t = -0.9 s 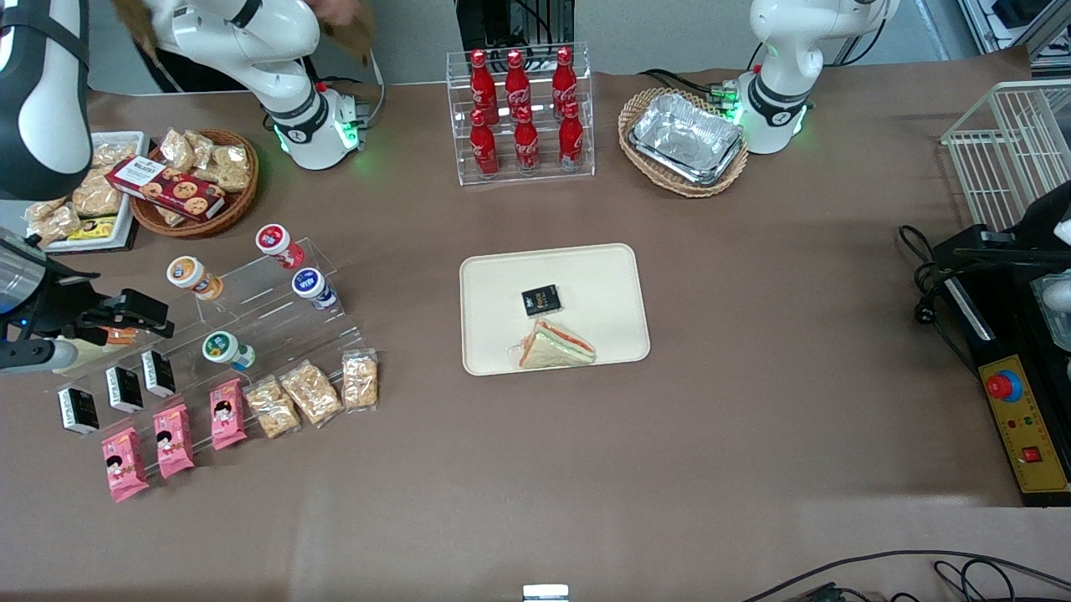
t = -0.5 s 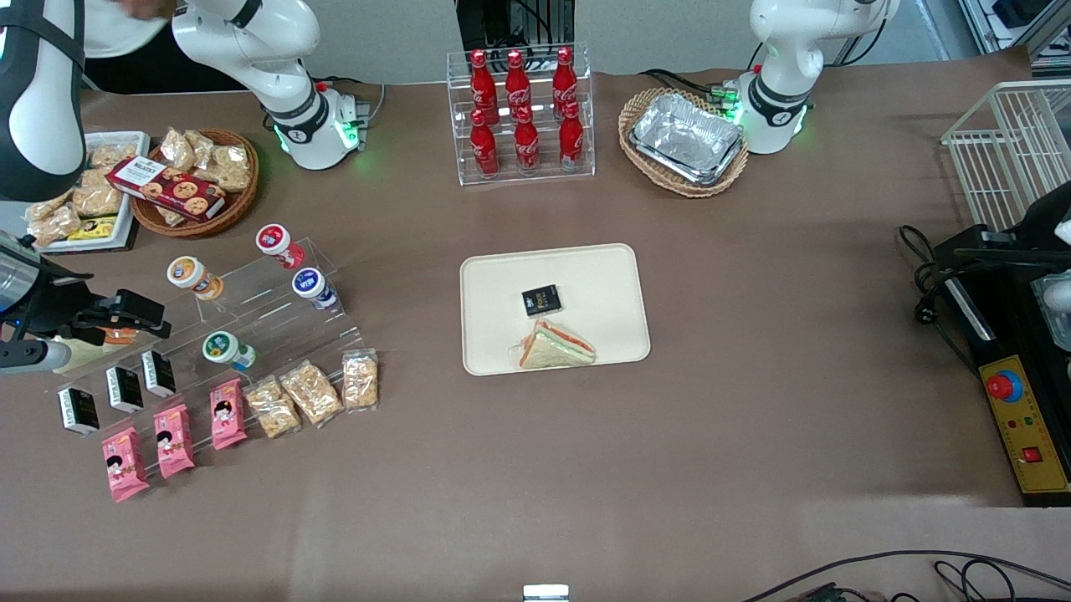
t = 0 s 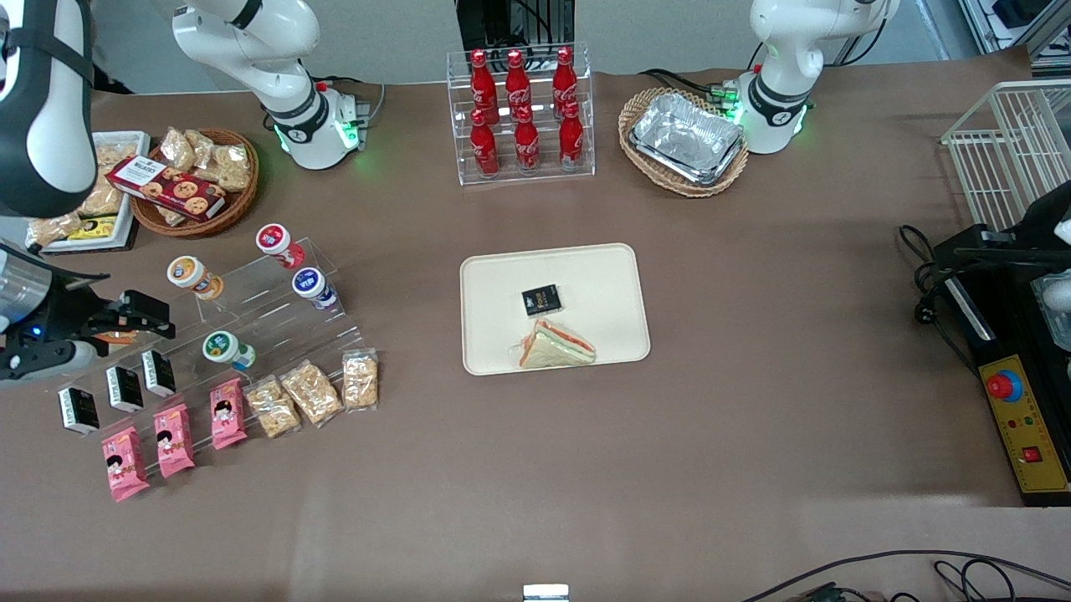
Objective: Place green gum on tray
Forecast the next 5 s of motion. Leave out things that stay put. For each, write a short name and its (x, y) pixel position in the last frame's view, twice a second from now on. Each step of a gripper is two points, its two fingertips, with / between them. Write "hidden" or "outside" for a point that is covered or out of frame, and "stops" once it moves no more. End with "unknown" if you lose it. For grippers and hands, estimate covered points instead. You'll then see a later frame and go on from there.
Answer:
green gum bottle: (228, 351) (228, 351) (228, 351) (228, 351) (228, 351) (228, 351) (231, 348) (210, 356) (173, 360) (172, 350) (278, 320)
gripper: (112, 350)/(172, 334) (139, 358)/(195, 341) (173, 357)/(224, 341) (190, 356)/(238, 339) (201, 353)/(248, 335) (206, 352)/(251, 335) (217, 350)/(245, 339) (207, 356)/(236, 345) (154, 363)/(188, 351) (120, 347)/(160, 336) (271, 307)/(309, 303)

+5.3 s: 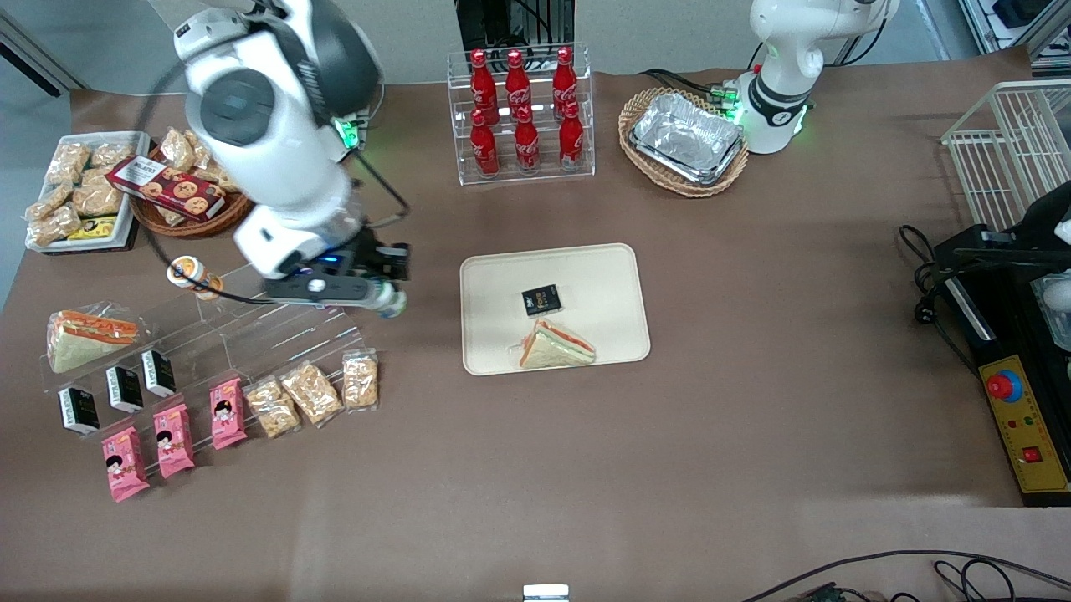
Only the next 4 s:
green gum bottle: (380, 296) (425, 294) (469, 293) (485, 290) stops
gripper: (358, 285)/(394, 286) (431, 295)/(461, 301) (459, 286)/(486, 292) (475, 281)/(500, 287) (472, 278)/(510, 288) (472, 282)/(513, 292) (443, 285)/(495, 294) (320, 334)/(379, 337) (160, 325)/(223, 325)

